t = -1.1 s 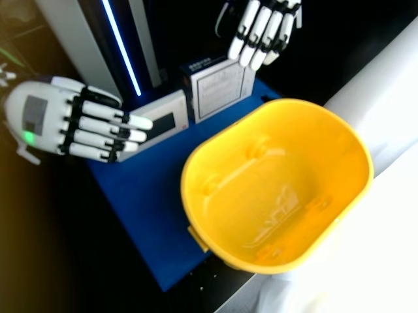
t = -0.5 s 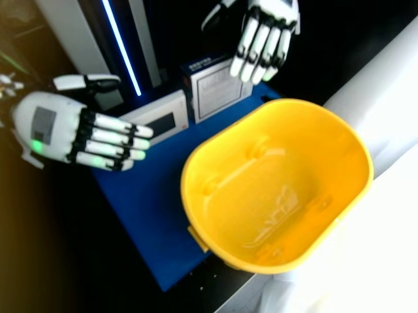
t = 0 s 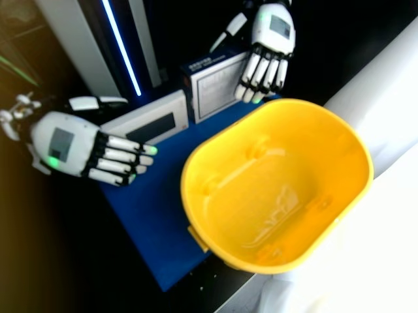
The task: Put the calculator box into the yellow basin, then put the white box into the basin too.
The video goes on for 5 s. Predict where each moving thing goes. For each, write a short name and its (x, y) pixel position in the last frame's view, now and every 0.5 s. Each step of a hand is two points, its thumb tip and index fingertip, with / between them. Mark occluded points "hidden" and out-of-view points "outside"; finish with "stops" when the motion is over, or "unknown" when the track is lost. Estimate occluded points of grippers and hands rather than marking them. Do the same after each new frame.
blue and white calculator box: (219, 83) (226, 82) (228, 56) (224, 28) (248, 70) (271, 112) (284, 138) (289, 171) (289, 175) stops
white box with grey panel: (146, 126) (146, 125) (149, 121) (152, 116) (155, 116) (159, 117) (163, 116) (163, 107) (159, 87) (148, 55) (144, 38)
left robot hand: (127, 102)/(157, 151) (119, 122)/(147, 142) (118, 117)/(149, 138) (123, 114)/(151, 133) (128, 115)/(155, 133) (133, 117)/(159, 134) (137, 117)/(161, 134) (137, 111)/(164, 128) (128, 96)/(161, 112) (110, 64)/(148, 82) (101, 46)/(145, 66)
right robot hand: (211, 52)/(238, 98) (228, 51)/(235, 90) (239, 28)/(238, 58) (243, 6)/(236, 15) (263, 38)/(266, 61) (284, 69)/(296, 108) (293, 95)/(308, 138) (281, 106)/(357, 155) (302, 74)/(405, 111) (342, 11)/(408, 0) outside

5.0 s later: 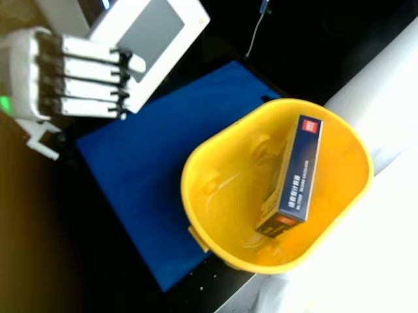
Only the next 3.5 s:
white box with grey panel: (144, 38) (137, 29) (121, 44) (184, 62) (229, 86) (256, 122) (268, 168) (268, 183)
left robot hand: (101, 46)/(145, 66) (88, 36)/(138, 57) (69, 52)/(116, 78) (127, 72)/(178, 104) (188, 89)/(232, 120) (235, 108)/(273, 128) (357, 114)/(368, 138) (369, 75)/(415, 69)
right robot hand: outside outside outside (383, 5)/(417, 0) (365, 15)/(417, 0) (359, 20)/(417, 0) (358, 16)/(417, 0) (362, 16)/(417, 0)

